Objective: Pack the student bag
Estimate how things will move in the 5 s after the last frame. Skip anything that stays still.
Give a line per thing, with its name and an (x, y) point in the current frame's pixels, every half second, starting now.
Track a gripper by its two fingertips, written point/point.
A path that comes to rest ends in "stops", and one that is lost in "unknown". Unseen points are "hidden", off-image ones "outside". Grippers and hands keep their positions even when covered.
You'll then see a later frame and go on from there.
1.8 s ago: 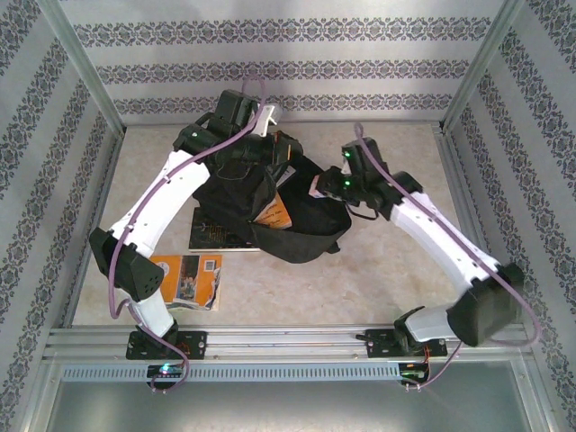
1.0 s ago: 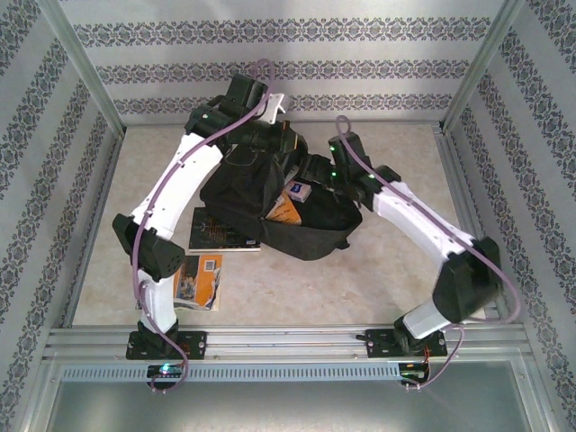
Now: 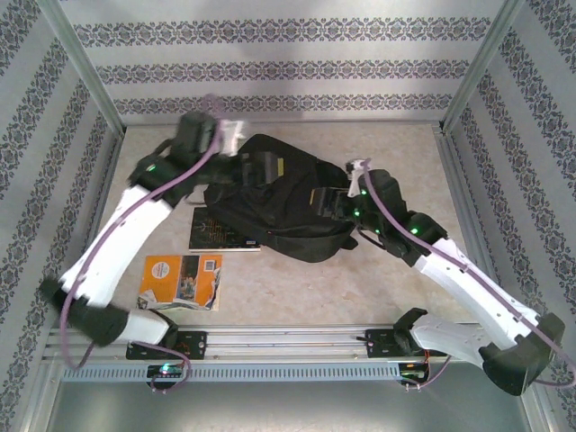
black backpack: (284, 199) (284, 199) (284, 199) (287, 196) (290, 193) stops
orange book with photo band: (181, 282) (181, 282) (186, 278) (205, 274) (228, 274) (232, 275) (233, 275) (231, 283) (228, 294) (226, 304) (230, 288)
robot's left gripper: (251, 169)/(280, 168) (170, 268)/(193, 241) (173, 304)/(189, 281) (197, 298)/(217, 284) (222, 302)/(240, 294) (222, 302)/(239, 294) (222, 302)/(238, 295) (222, 304)/(238, 298) (220, 313)/(235, 306) (214, 330)/(230, 322) (213, 316)/(230, 310)
robot's right gripper: (315, 194)/(337, 195) (223, 240)/(239, 230) (209, 256)/(217, 250) (249, 241)/(257, 238) (250, 247)/(259, 243) (252, 259)/(268, 246) (248, 265)/(262, 254) (249, 264)/(261, 258) (246, 265)/(254, 262) (237, 285)/(241, 285) (242, 279)/(244, 279)

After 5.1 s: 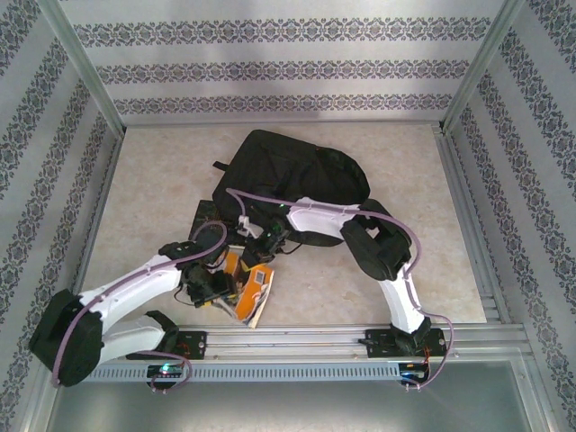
orange book with photo band: (230, 283) (242, 240) (256, 189) (266, 164) (266, 149) (268, 149) (269, 151) (270, 153) (272, 154) (335, 171) (397, 189)
robot's left gripper: (213, 302)/(231, 295) (205, 245)/(234, 241) (220, 201)/(248, 201) (241, 173)/(253, 163) (257, 157)/(255, 147) (256, 153)/(254, 151) (255, 154)/(254, 153) (258, 148)/(258, 147) (263, 155)/(263, 154) (268, 167)/(283, 163) (287, 174)/(309, 181)
robot's right gripper: (247, 269)/(248, 268) (253, 237)/(255, 237) (271, 184)/(273, 184) (283, 168)/(283, 169) (285, 152)/(285, 152) (294, 152)/(294, 153) (294, 159)/(299, 167) (281, 170)/(283, 178) (281, 164)/(281, 165) (345, 171)/(347, 172) (394, 194)/(397, 195)

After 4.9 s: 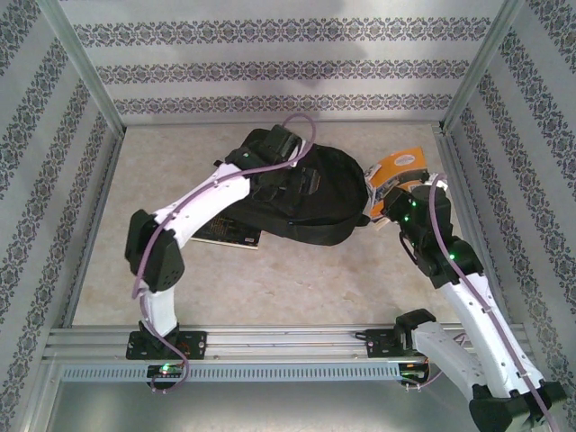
black backpack: (292, 189) (292, 189) (290, 189) (282, 191) (276, 193) (273, 193) (273, 193) (276, 190) (276, 190) (276, 192) (272, 199)
orange book with photo band: (398, 188) (394, 194) (389, 197) (384, 197) (356, 197) (338, 203) (327, 204) (328, 198) (332, 198) (339, 200) (336, 201)
robot's left gripper: (288, 177)/(311, 182) (291, 181)/(307, 187) (294, 182)/(295, 183) (275, 166)/(276, 166) (271, 170)/(272, 170) (269, 168)/(270, 168) (259, 165)/(275, 162) (290, 172)/(312, 180) (302, 179)/(302, 179) (294, 175)/(294, 175) (270, 185)/(270, 186)
robot's right gripper: (392, 192)/(395, 193) (392, 198)/(394, 199) (386, 200)/(388, 201) (385, 199)/(388, 200) (365, 196)/(367, 198) (348, 204)/(350, 206) (333, 202)/(334, 204) (331, 200)/(332, 202) (333, 201)/(334, 203) (349, 206)/(351, 207) (360, 208)/(361, 209)

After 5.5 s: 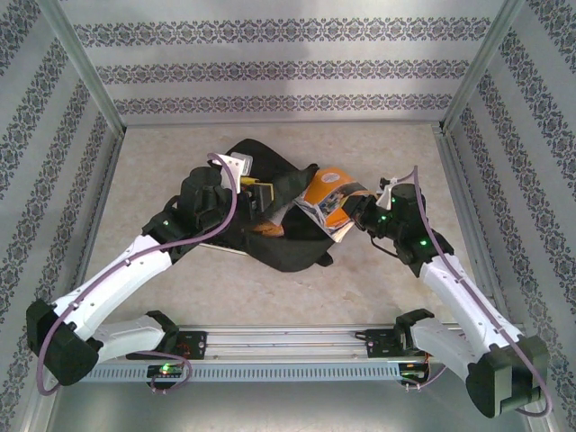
black backpack: (267, 205) (266, 206) (267, 207) (267, 207) (267, 205) (261, 200) (260, 200) (264, 200) (272, 200) (280, 201) (289, 201)
orange book with photo band: (332, 203) (329, 193) (330, 196) (327, 198) (326, 202) (316, 213) (297, 211) (275, 204) (263, 196) hidden hidden
robot's left gripper: (259, 183)/(271, 187) (269, 169)/(296, 180) (288, 189)/(309, 194) (284, 188)/(307, 194) (294, 184)/(295, 184) (277, 168)/(278, 168) (277, 167)/(278, 168) (286, 161)/(287, 161) (306, 160)/(307, 161) (337, 167)/(338, 167) (327, 166)/(348, 172)
robot's right gripper: (341, 204)/(343, 205) (337, 194)/(338, 196) (338, 197)/(339, 199) (333, 200)/(334, 202) (335, 203)/(336, 205) (329, 215)/(330, 217) (307, 209)/(308, 210) (276, 196)/(278, 197) (288, 171)/(294, 177) (317, 178)/(332, 189) (368, 198)/(385, 210)

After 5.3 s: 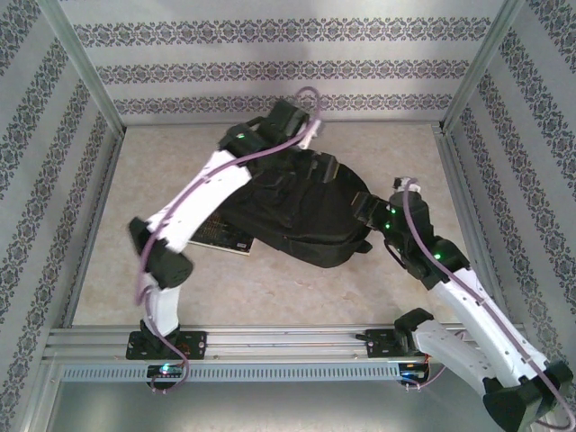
black backpack: (293, 202) (293, 202) (296, 202) (307, 197) (318, 192) (328, 188) stops
black book: (221, 226) (221, 226) (221, 228) (216, 238) (212, 249) (209, 257) stops
robot's left gripper: (300, 160)/(329, 169) (206, 213)/(234, 200) (215, 232)/(235, 217) (238, 198)/(260, 183) (231, 226)/(252, 212) (202, 252)/(227, 236) (186, 282)/(204, 264) (188, 284)/(200, 270) (190, 282)/(200, 271) stops
robot's right gripper: (360, 197)/(381, 206) (326, 202)/(347, 203) (325, 202)/(346, 202) (326, 201)/(346, 202) (303, 203)/(322, 202) (254, 206)/(270, 203) (223, 233)/(235, 231) (214, 245)/(226, 243) stops

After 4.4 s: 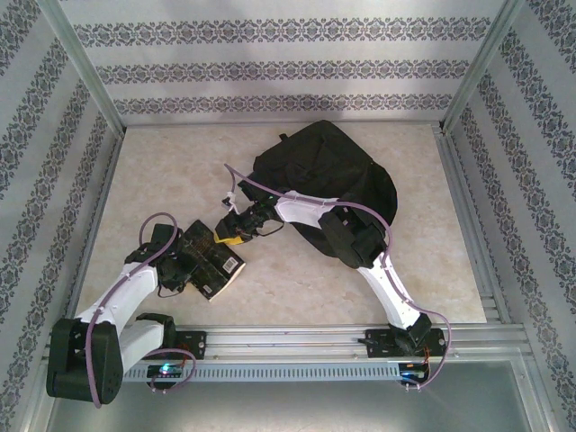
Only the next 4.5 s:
black book: (205, 259) (204, 259) (212, 256) (225, 238) (240, 222) (257, 211) (267, 203) (272, 200) (276, 197) (271, 188)
robot's left gripper: (191, 280)/(200, 270) (191, 280)/(200, 270) (197, 276)/(205, 267) (203, 273)/(217, 257) (216, 223)/(231, 211) (237, 206)/(246, 198) (247, 201)/(253, 194) (255, 194)/(257, 187) (259, 192)/(259, 191) (254, 189)/(253, 187)
robot's right gripper: (215, 243)/(223, 245) (216, 244)/(222, 245) (212, 260)/(217, 261) (225, 259)/(227, 260) (243, 227)/(245, 227) (266, 217)/(267, 217) (271, 208)/(272, 209) (275, 206)/(275, 207) (282, 203)/(282, 204) (294, 195)/(302, 203)

